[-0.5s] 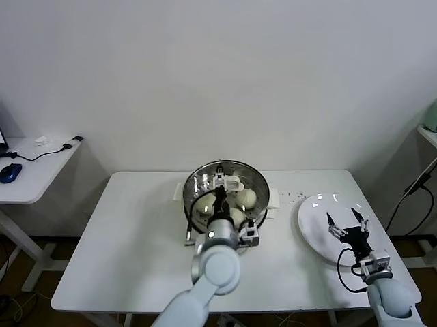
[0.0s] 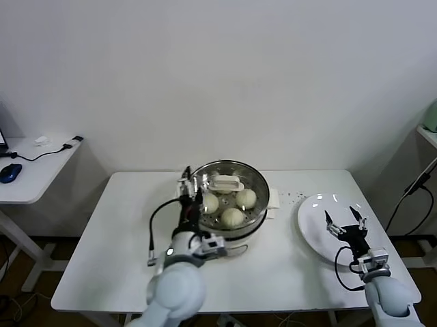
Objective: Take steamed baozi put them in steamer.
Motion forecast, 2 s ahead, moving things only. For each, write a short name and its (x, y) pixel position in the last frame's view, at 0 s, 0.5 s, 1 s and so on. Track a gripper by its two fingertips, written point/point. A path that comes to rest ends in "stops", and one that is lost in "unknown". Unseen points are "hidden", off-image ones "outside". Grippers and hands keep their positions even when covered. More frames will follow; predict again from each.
robot's left gripper: (188, 168)/(199, 189) (126, 191)/(154, 203) (104, 215)/(137, 218) (99, 225)/(132, 226) (99, 229)/(132, 230)

